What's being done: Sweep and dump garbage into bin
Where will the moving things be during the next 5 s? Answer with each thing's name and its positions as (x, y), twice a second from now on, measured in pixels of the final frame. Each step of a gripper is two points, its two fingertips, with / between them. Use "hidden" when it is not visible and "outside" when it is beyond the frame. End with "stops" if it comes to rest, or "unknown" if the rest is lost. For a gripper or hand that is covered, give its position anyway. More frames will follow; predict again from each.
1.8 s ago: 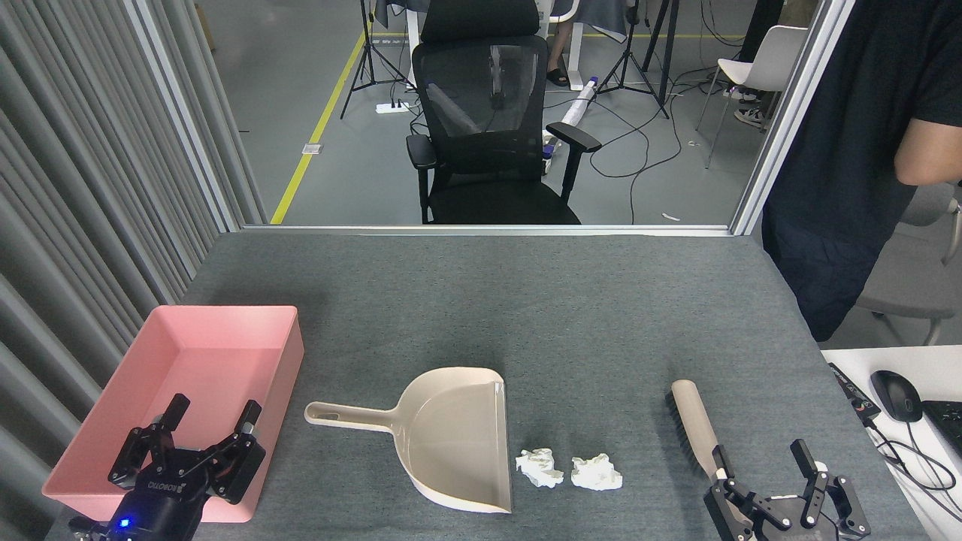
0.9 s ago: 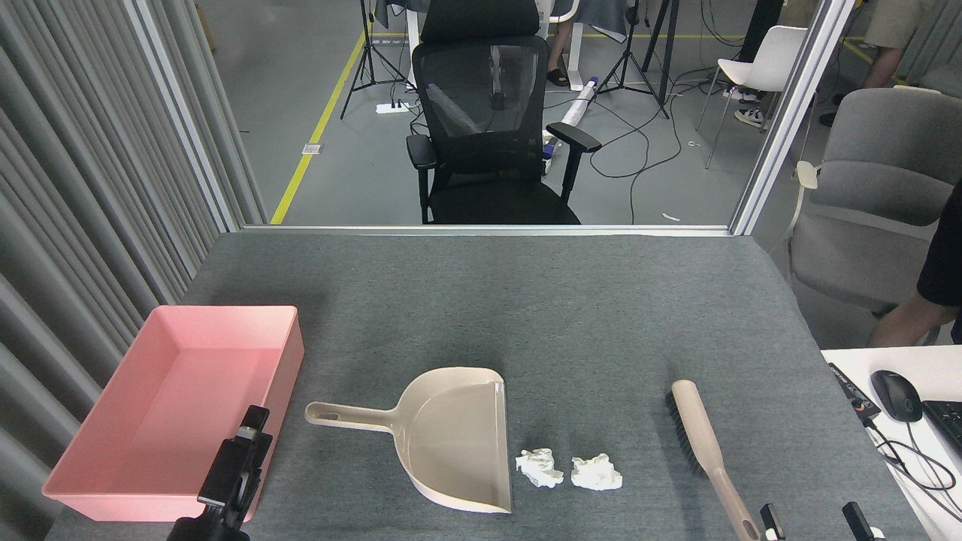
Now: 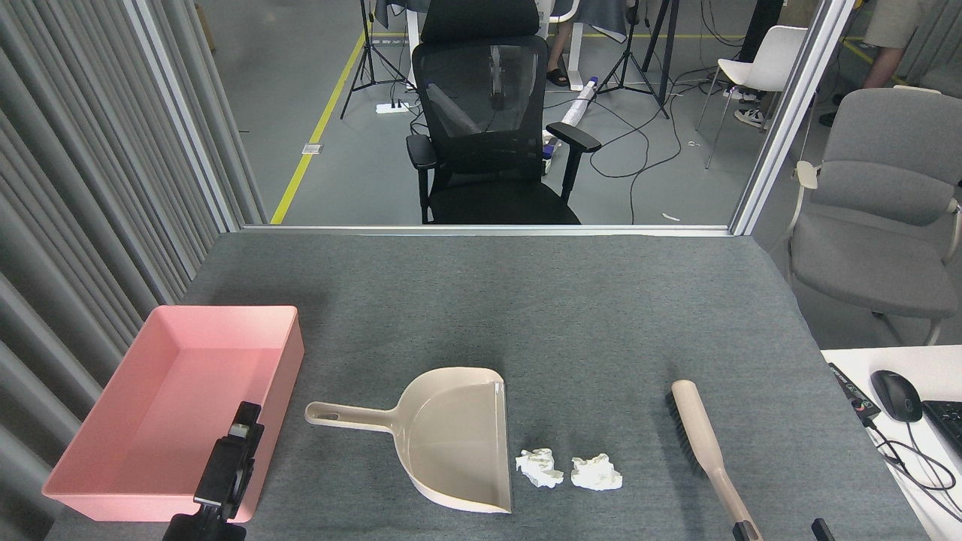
robot's left gripper: (258, 422)/(252, 403) (260, 451)/(255, 430) (267, 460)/(261, 437) (280, 456)/(274, 434) (300, 448)/(296, 424) (311, 466)/(306, 440) stops
robot's right gripper: (817, 519)/(744, 523) (807, 516)/(735, 519) (794, 515)/(724, 517) (780, 517)/(712, 521) (780, 518)/(713, 522) (779, 520)/(712, 524) (780, 509)/(712, 514) (774, 508)/(712, 514) (767, 509)/(714, 514) (762, 513)/(712, 517) (756, 513)/(714, 517)

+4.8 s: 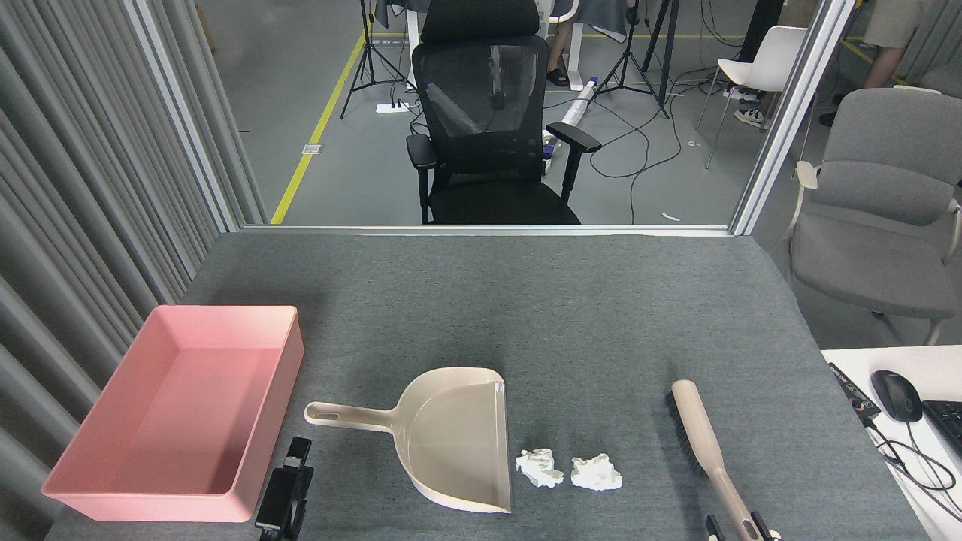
robot's left gripper: (308, 466)/(303, 440) (307, 465)/(302, 439) (308, 466)/(303, 440) (311, 466)/(307, 440) (323, 469)/(320, 442) (340, 458)/(339, 428) (347, 437)/(353, 408) (357, 424)/(364, 397) (345, 415)/(349, 392) (342, 410)/(345, 395) (348, 411)/(350, 400)
robot's right gripper: (757, 514)/(714, 517) (754, 512)/(717, 515) (748, 512)/(719, 515) (736, 510)/(721, 512) (736, 509)/(727, 510) (741, 514)/(732, 515) stops

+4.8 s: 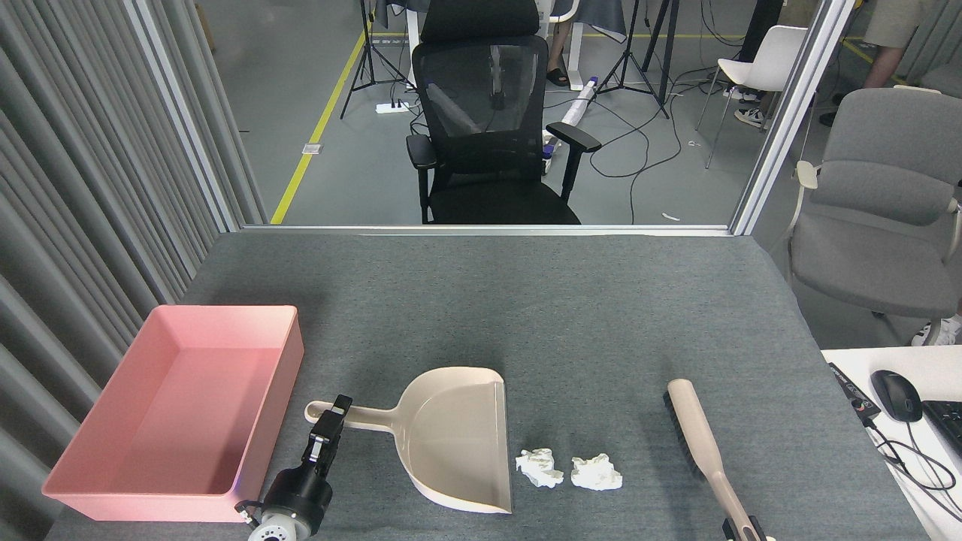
beige dustpan: (439, 434) (442, 434) (443, 436) (443, 438) (443, 440) (445, 433) (438, 407) (375, 362) (261, 328) (134, 348) (92, 357)
beige hand brush: (705, 454) (689, 463) (656, 469) (581, 461) (530, 433) (660, 434) (705, 444) stops
crumpled white paper: (538, 467) (538, 467) (538, 467) (498, 455) (433, 431) (440, 422) (434, 396) (372, 353) (260, 321) (136, 339) (110, 350)
crumpled white paper: (595, 473) (595, 473) (593, 473) (533, 473) (440, 479) (445, 474) (439, 447) (376, 403) (260, 370) (132, 391) (99, 403)
robot's left gripper: (344, 411)/(346, 397) (351, 408)/(352, 401) (350, 407)/(351, 401) (353, 412)/(355, 406) (354, 418)/(356, 412) (355, 414)/(357, 409) (348, 390)/(348, 384) (305, 350)/(305, 344) (156, 310)/(155, 303) outside outside
robot's right gripper: (745, 517)/(736, 518) (737, 521)/(728, 522) outside (623, 534)/(615, 536) (545, 493)/(537, 494) (723, 496)/(714, 496) (750, 518)/(740, 518) (752, 521)/(743, 521) (751, 520)/(741, 520) (748, 517)/(736, 517) (746, 518)/(733, 519)

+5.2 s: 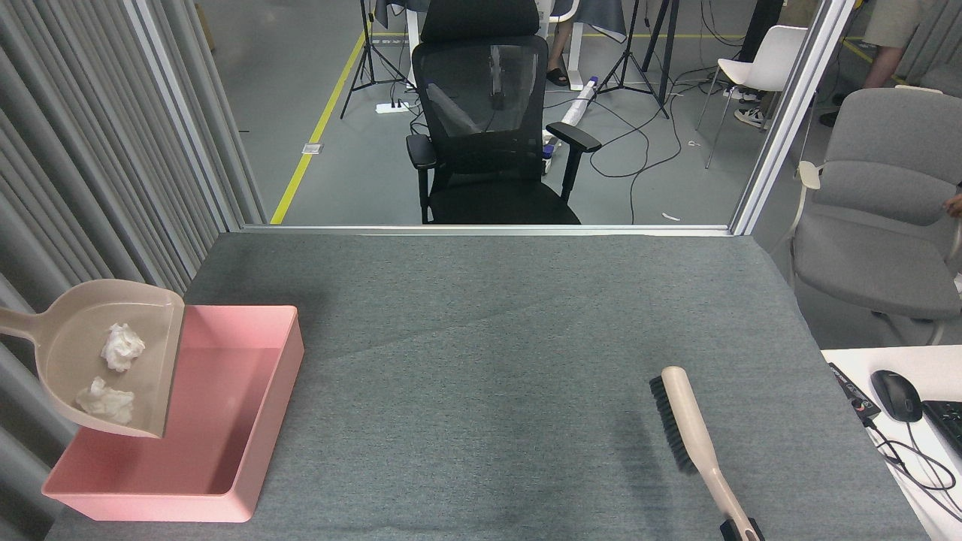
beige dustpan: (90, 352) (77, 338) (112, 317) (304, 342) (418, 389) (458, 415) (452, 413) (451, 422) stops
beige hand brush: (697, 446) (698, 448) (700, 448) (703, 450) (706, 452) (707, 451) (705, 454) (705, 455) (695, 457) (691, 472) (691, 472)
crumpled white paper: (122, 347) (249, 399) (258, 400) stops
crumpled white paper: (105, 400) (178, 413) (220, 411) (228, 402) stops
robot's left gripper: outside outside outside (182, 292)/(181, 286) (344, 371)/(345, 366) (369, 389)/(370, 383) (360, 392)/(362, 378) (354, 429)/(363, 397) (333, 445)/(344, 414) (312, 432)/(328, 409) (305, 364)/(304, 332)
robot's right gripper: (744, 519)/(731, 519) (744, 520)/(732, 521) (746, 519)/(733, 520) (749, 520)/(736, 520) (753, 521)/(740, 521) (754, 523)/(740, 523) (753, 525)/(739, 526) (753, 524)/(739, 525) (753, 520)/(713, 522) (767, 524)/(703, 527) (787, 450)/(721, 453)

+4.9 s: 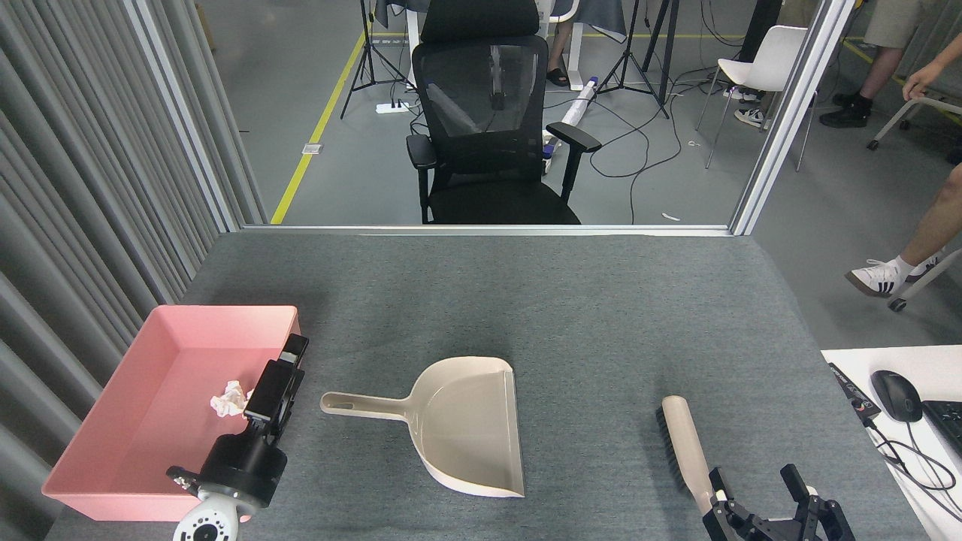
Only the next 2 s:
robot's left gripper: (300, 371)/(301, 340) (290, 357)/(334, 345) (252, 375)/(312, 374) (215, 385)/(281, 385) (214, 388)/(281, 390)
robot's right gripper: (786, 464)/(720, 468) (772, 399)/(705, 398) (720, 381)/(654, 383) (687, 376)/(622, 379) (670, 378)/(606, 383)

